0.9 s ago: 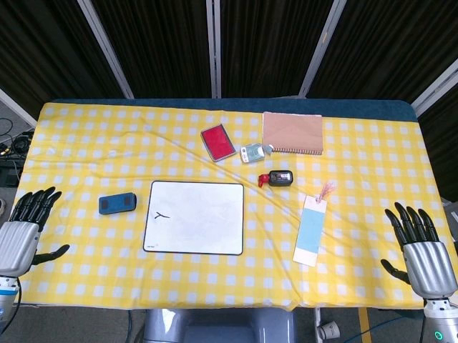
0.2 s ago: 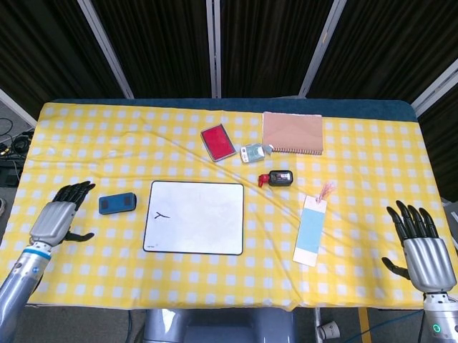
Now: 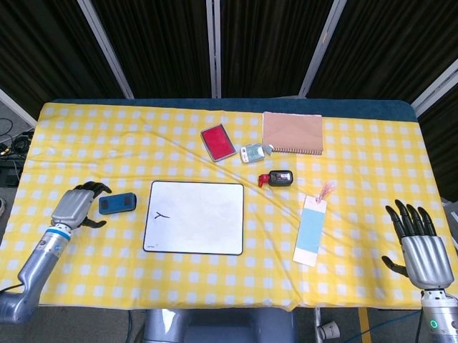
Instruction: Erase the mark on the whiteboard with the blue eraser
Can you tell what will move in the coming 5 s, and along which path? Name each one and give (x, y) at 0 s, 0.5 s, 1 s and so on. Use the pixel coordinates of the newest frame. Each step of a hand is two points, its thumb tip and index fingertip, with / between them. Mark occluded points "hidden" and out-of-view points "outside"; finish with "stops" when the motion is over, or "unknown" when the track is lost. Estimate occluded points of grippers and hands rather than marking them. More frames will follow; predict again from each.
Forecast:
blue eraser: (117, 204) (117, 204) (119, 205) (140, 206) (163, 204) (172, 213) (176, 228) (165, 216) (168, 228) (165, 226) (160, 216)
left robot hand: (106, 222)/(111, 192) (112, 214)/(118, 191) (117, 216)/(121, 195) (136, 217)/(142, 196) (160, 214)/(167, 194) (167, 223)/(176, 203) (170, 238)/(181, 218) (161, 226)/(169, 206) (162, 238)/(172, 218) (159, 235)/(169, 216) (155, 225)/(163, 206)
right robot hand: (382, 257)/(386, 206) (386, 254)/(390, 204) (385, 254)/(390, 204) (384, 254)/(389, 204) (389, 252)/(394, 203) stops

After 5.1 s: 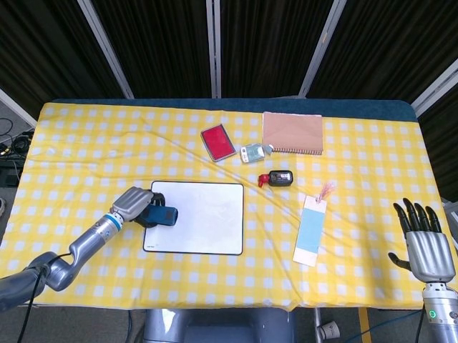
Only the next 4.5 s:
blue eraser: (160, 215) (160, 233) (158, 213) (161, 225) (159, 234) (160, 216) (146, 198) (120, 197) stops
left robot hand: (155, 225)/(163, 205) (154, 242)/(165, 223) (154, 222)/(162, 203) (154, 235)/(165, 215) (152, 243)/(163, 224) (155, 225)/(164, 206) (142, 209)/(149, 188) (116, 207)/(122, 181) (98, 199)/(93, 149) (63, 232)/(47, 179)

